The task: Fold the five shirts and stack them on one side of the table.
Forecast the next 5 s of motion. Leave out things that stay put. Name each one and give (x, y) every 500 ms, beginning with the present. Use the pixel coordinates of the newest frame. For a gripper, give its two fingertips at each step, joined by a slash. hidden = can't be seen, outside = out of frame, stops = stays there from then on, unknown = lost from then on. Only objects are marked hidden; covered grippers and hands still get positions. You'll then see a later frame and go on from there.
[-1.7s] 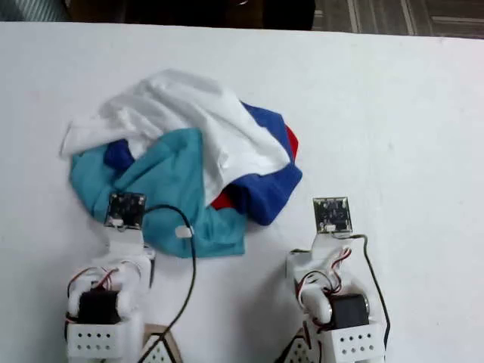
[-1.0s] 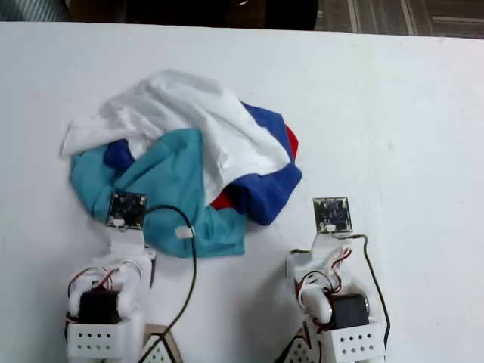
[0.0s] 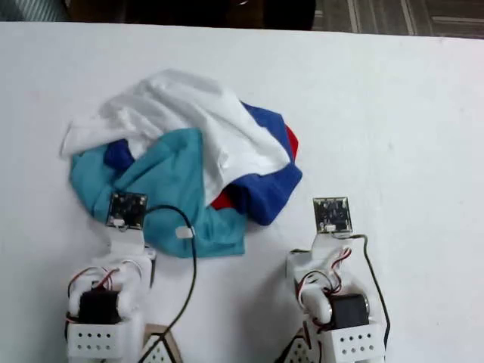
white shirt: (185, 129) (185, 129) (185, 129) (185, 129) (185, 129) (185, 129) (184, 130) (178, 136) (90, 140) (19, 141) hidden
royal blue shirt: (225, 163) (225, 163) (225, 163) (225, 163) (225, 163) (225, 163) (224, 164) (220, 172) (131, 169) (35, 175) (9, 191)
teal shirt: (163, 194) (163, 194) (163, 194) (163, 194) (163, 194) (163, 194) (162, 195) (160, 201) (113, 210) (59, 222) (42, 231)
dark grey shirt: hidden hidden hidden hidden hidden hidden hidden (216, 136) (154, 131) (61, 139) (21, 154)
left gripper: (131, 256)/(138, 256) (105, 226)/(121, 225) (80, 197)/(105, 194) (54, 168)/(88, 163) (96, 155)/(130, 154) (129, 148)/(170, 147) (163, 154)/(207, 158) (163, 175)/(171, 178) (102, 155)/(110, 154) outside outside

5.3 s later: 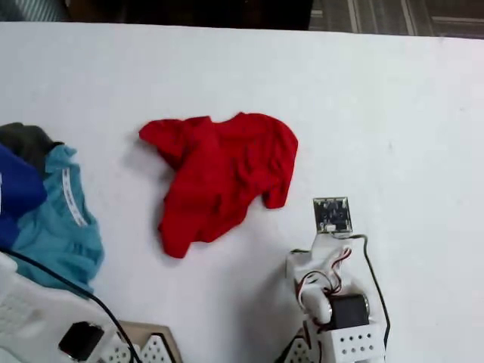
white shirt: hidden hidden (1, 206) (7, 199) stops
royal blue shirt: (10, 192) (9, 195) (12, 203) (19, 208) stops
left gripper: outside outside outside outside outside (100, 129)/(151, 131) (135, 157)/(178, 172) (149, 157)/(187, 169) (162, 157)/(195, 167) (130, 159)/(163, 166) (66, 164)/(103, 166)
right gripper: (301, 257)/(309, 257) (301, 257)/(309, 257) (301, 257)/(309, 257) (301, 257)/(309, 257) (301, 257)/(309, 257) (299, 249)/(306, 249) (296, 217)/(305, 216) (298, 165)/(308, 166) (300, 114)/(311, 115) (269, 120)/(285, 115) (215, 165)/(240, 150)

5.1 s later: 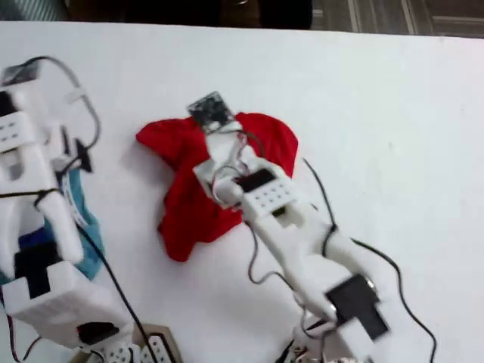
red shirt: (219, 175) (224, 168) (250, 147) (298, 134) (304, 141) (304, 143) (303, 145) (291, 155) (268, 175) (244, 196) (238, 200)
left gripper: (53, 165)/(91, 166) (26, 172)/(62, 178) (38, 171)/(74, 175) (83, 163)/(122, 166) (89, 165)/(128, 170) (92, 174)/(132, 179) (92, 174)/(132, 179) (91, 174)/(131, 179) (88, 172)/(128, 178) (86, 171)/(125, 177) (126, 180)/(157, 192)
right gripper: (204, 174)/(231, 157) (202, 165)/(213, 156) (260, 118)/(268, 114) (319, 104)/(331, 101) (310, 116)/(339, 109) (272, 168)/(295, 159) (291, 163)/(302, 159) (289, 136)/(297, 133) (271, 136)/(279, 132) (253, 136)/(261, 132) (273, 132)/(281, 128)

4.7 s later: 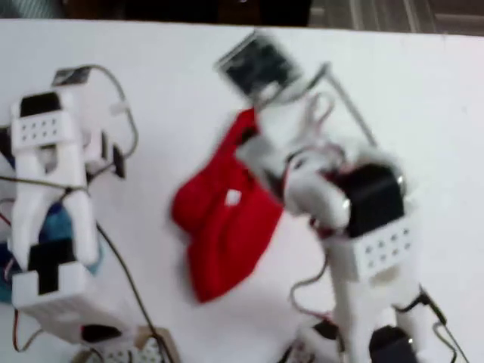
red shirt: (234, 204) (240, 197) (242, 194) (241, 193) (232, 188) (216, 184) (219, 156) (221, 128) (226, 112) (234, 162) (231, 224)
left gripper: (85, 171)/(123, 176) (153, 187)/(179, 202) (192, 198)/(212, 217) (207, 199)/(222, 214) (190, 175)/(196, 180) (138, 185)/(144, 191) (122, 160)/(129, 164) (107, 134)/(114, 138) (98, 120)/(105, 124) (117, 162)/(124, 166) (137, 212)/(144, 217)
right gripper: (246, 136)/(254, 132) (292, 130)/(299, 126) (313, 128)/(321, 125) (317, 129)/(324, 126) (311, 125)/(318, 122) (288, 106)/(295, 103) (300, 86)/(308, 83) (312, 65)/(320, 62) (325, 55)/(334, 52) (334, 115)/(342, 111) (334, 229)/(341, 225)

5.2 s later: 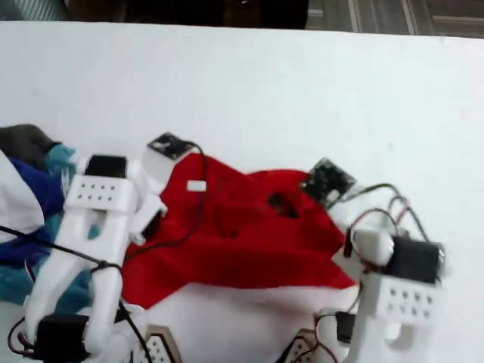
red shirt: (231, 231) (238, 234) (241, 234) (242, 219) (241, 186) (239, 158) (246, 191) (257, 217) (257, 218) (257, 218) (254, 209)
left gripper: (141, 225)/(147, 230) (141, 225)/(147, 230) (141, 225)/(147, 230) (138, 209)/(144, 214) (129, 180)/(136, 185) (122, 169)/(129, 174) (135, 197)/(141, 201) (142, 236)/(148, 241) stops
right gripper: (340, 259)/(348, 254) (327, 238)/(354, 223) (299, 254)/(319, 241) (306, 212)/(316, 206) (320, 142)/(328, 138) (330, 114)/(338, 110) (318, 175)/(325, 171) (317, 258)/(330, 250) (316, 214)/(340, 200) (311, 208)/(332, 195) (311, 177)/(321, 171)

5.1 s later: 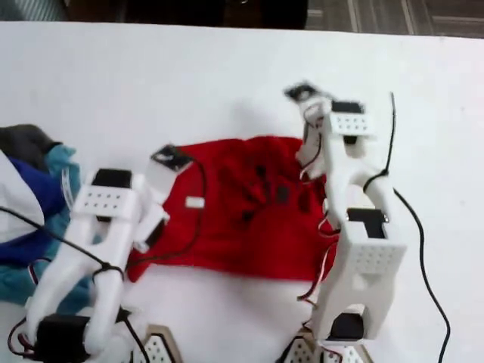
red shirt: (253, 206) (252, 192) (250, 177) (250, 169) (250, 169) (250, 170) (250, 172) (250, 175) (250, 176) (252, 179) (253, 180)
left gripper: (142, 234)/(148, 238) (143, 228)/(149, 232) (143, 222)/(149, 227) (137, 213)/(143, 218) (127, 206)/(134, 209) (127, 208)/(134, 212) stops
right gripper: (312, 169)/(319, 165) (313, 158)/(324, 152) (314, 147)/(328, 140) (299, 162)/(319, 152) (274, 193)/(291, 182) (276, 197)/(284, 192) (295, 221)/(304, 216) (303, 247)/(322, 236) (271, 231)/(294, 215) (296, 257)/(310, 245) (313, 239)/(326, 232)

